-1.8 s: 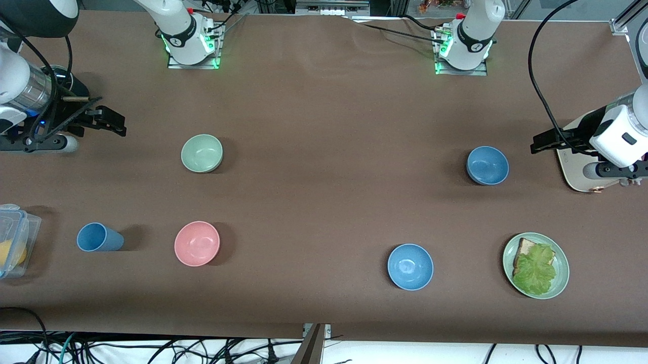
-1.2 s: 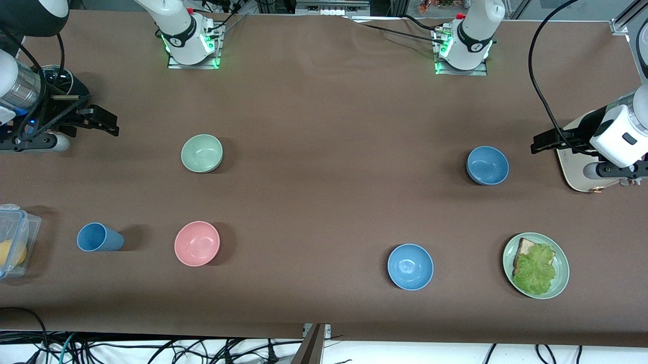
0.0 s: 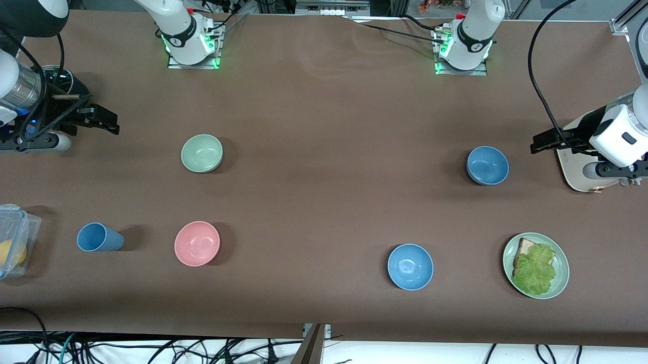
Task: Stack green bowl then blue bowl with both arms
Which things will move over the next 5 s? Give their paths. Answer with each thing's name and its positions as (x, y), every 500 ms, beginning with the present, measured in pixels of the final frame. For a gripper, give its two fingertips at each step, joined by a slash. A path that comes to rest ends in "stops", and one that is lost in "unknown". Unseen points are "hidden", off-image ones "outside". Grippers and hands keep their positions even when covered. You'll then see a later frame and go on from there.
green bowl: (201, 154) (201, 154) (201, 154) (201, 154) (201, 154) (201, 154) (222, 160) (243, 167) (279, 175) (341, 183) (347, 184)
robot's right gripper: (78, 132)/(116, 131) (79, 132)/(117, 131) (83, 135)/(121, 134) (126, 156)/(157, 155) (154, 157)/(181, 154) (167, 158)/(191, 155) (186, 158)/(191, 157) (193, 162)/(194, 162) (259, 177)/(260, 177) (322, 181)/(323, 181) (320, 185)/(332, 187)

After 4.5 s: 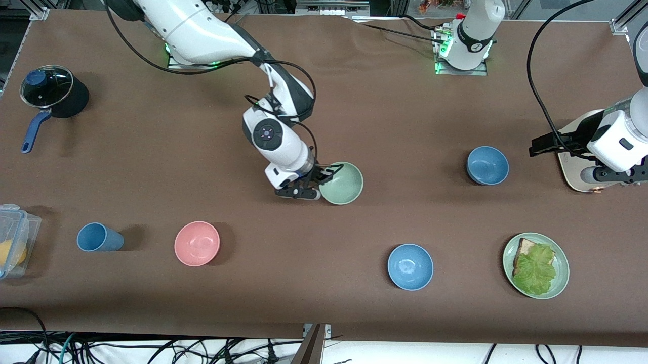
blue bowl: (487, 166) (487, 166) (487, 166) (487, 166) (487, 166) (487, 166) (487, 166) (486, 165) (473, 166) (423, 176) (373, 186)
robot's left gripper: (532, 152)/(569, 152) (536, 153)/(573, 152) (534, 156)/(570, 154) (524, 167)/(556, 169) (515, 170)/(542, 173) (503, 169)/(528, 171) (497, 166)/(519, 168) (502, 167)/(507, 167) (498, 167)/(499, 167) (457, 180)/(458, 181) (389, 189)/(390, 189)
robot's right gripper: (322, 181)/(323, 181) (320, 185)/(332, 187) (246, 185)/(275, 189) (147, 161)/(179, 163) (126, 145)/(161, 145) (123, 145)/(159, 143) (120, 140)/(156, 139) stops

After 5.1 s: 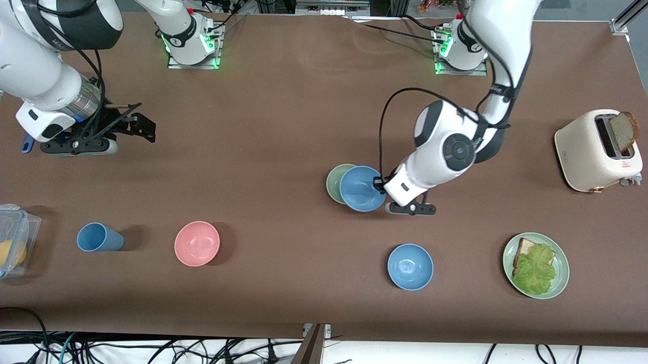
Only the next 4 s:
blue bowl: (362, 188) (343, 186) (346, 186) stops
robot's left gripper: (380, 190)/(382, 190) (361, 187)/(362, 187) (366, 187)/(367, 188) (368, 184)/(369, 185) (363, 183)/(376, 185) (364, 185)/(393, 187) (422, 189)/(454, 188) (506, 181)/(539, 174) (542, 166)/(579, 164)

